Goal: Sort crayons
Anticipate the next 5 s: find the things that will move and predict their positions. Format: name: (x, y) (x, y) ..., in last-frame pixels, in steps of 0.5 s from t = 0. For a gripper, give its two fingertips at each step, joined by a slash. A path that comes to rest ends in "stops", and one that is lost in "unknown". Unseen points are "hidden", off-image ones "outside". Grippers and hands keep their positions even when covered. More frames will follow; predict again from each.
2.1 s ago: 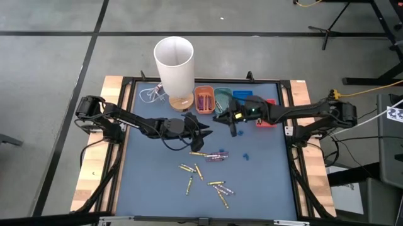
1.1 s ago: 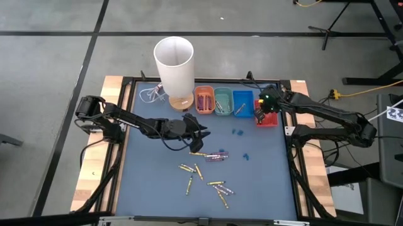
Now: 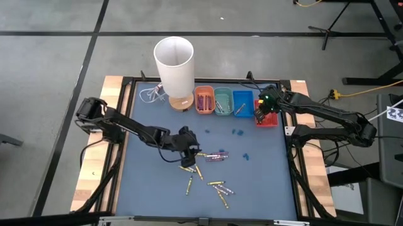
orange crayon: (198, 154) (198, 154) (198, 154) (198, 153) (211, 144) (230, 132) (245, 120) (244, 104) (241, 99) hidden hidden
robot's left gripper: (201, 146)/(202, 151) (198, 153)/(198, 158) (198, 154)/(198, 157) (198, 155)/(198, 155) (211, 148)/(211, 148) (229, 133)/(229, 133) (246, 121)/(246, 122) (245, 105)/(245, 106) (242, 98)/(242, 99) (239, 100)/(242, 102) (248, 119)/(249, 122)
robot's right gripper: (260, 107)/(264, 105) (260, 107)/(264, 105) (260, 107)/(264, 105) (259, 108)/(263, 106) (252, 114)/(255, 111) (247, 112)/(250, 109) (249, 99)/(252, 95) (254, 80)/(257, 76) (253, 81)/(257, 77) (253, 82)/(256, 78) (244, 106)/(244, 101)

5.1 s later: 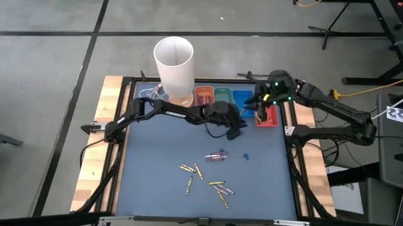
pale pink crayon: (226, 189) (226, 189) (226, 189) (226, 189) (226, 189) (226, 189) (226, 189) (226, 189) (225, 186) (225, 171) (225, 156)
robot's left gripper: (247, 123)/(247, 126) (226, 149)/(226, 152) (202, 155)/(201, 158) (195, 153)/(194, 157) (197, 152)/(197, 156) (199, 144)/(198, 147) stops
robot's right gripper: (244, 109)/(245, 104) (243, 129)/(243, 124) (241, 149)/(242, 144) (235, 181)/(237, 176) (237, 194)/(237, 188) (232, 194)/(233, 188) (230, 194)/(231, 188) (230, 193)/(231, 187) (231, 190)/(231, 189) (231, 189)/(231, 188) (231, 168)/(231, 167)

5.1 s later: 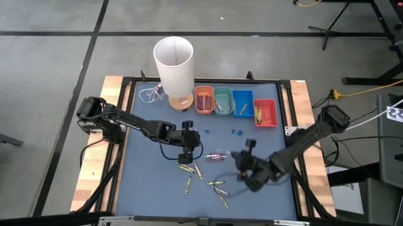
pale pink crayon: (225, 152) (225, 121) (226, 98) hidden hidden hidden hidden hidden hidden hidden hidden
robot's left gripper: (199, 143)/(199, 146) (199, 143)/(199, 146) (199, 143)/(199, 146) (193, 157)/(193, 160) (188, 174)/(189, 177) (193, 188)/(194, 191) (189, 183)/(191, 185) (190, 181)/(192, 183) (192, 189)/(194, 191) (191, 192)/(191, 192) (191, 187)/(192, 189)
robot's right gripper: (231, 153)/(231, 153) (234, 112)/(234, 111) (228, 100)/(228, 100) (226, 101)/(227, 100) stops

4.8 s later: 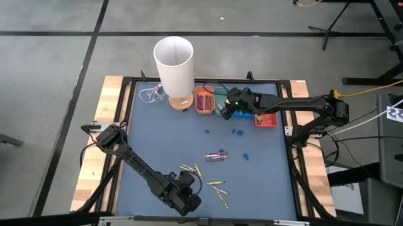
robot's left gripper: (191, 190)/(191, 191) (190, 185)/(194, 188) (186, 186)/(189, 190) (157, 179)/(161, 183) (140, 182)/(144, 185) (138, 185)/(142, 188) (134, 179)/(139, 182) (135, 178)/(140, 180) (137, 179)/(141, 181) (140, 180)/(140, 180) (149, 182)/(150, 183)
robot's right gripper: (225, 103)/(229, 99) (225, 103)/(229, 99) (225, 103)/(229, 99) (225, 103)/(229, 99) (225, 102)/(229, 99) (225, 102)/(229, 99) (225, 102)/(229, 99) (225, 102)/(229, 99) (225, 103)/(229, 99) (226, 103)/(230, 99) (242, 105)/(245, 100)

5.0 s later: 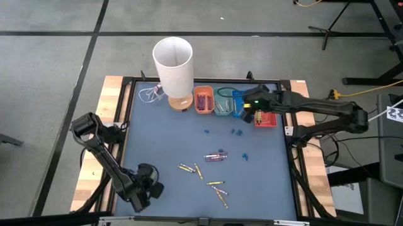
yellow crayon: hidden (179, 157) (212, 137) (222, 130) (223, 129) (224, 129) (224, 129) (223, 113) (234, 111) (248, 113) (248, 113)
robot's left gripper: (149, 182)/(150, 183) (179, 163)/(179, 164) (210, 141)/(211, 141) (222, 132)/(222, 132) (223, 132)/(223, 132) (223, 132)/(223, 132) (223, 132)/(223, 133) (222, 129)/(224, 134) stops
robot's right gripper: (242, 105)/(245, 100) (240, 126)/(239, 121) (234, 128)/(233, 124) (229, 129)/(227, 124) (224, 135)/(223, 129) (219, 134)/(218, 130) (219, 132)/(219, 130) (219, 117)/(219, 116) (244, 102)/(245, 101) (258, 107)/(259, 106) (253, 104)/(255, 103)

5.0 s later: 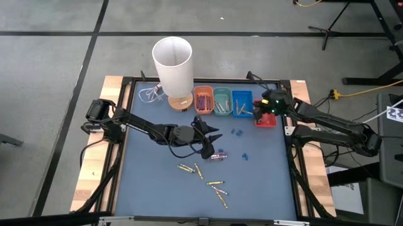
robot's right gripper: (253, 104)/(255, 103) (244, 103)/(247, 100) (243, 106)/(246, 101) (246, 113)/(248, 108) (246, 113)/(248, 108) (246, 113)/(248, 108) (247, 116)/(248, 111) stops

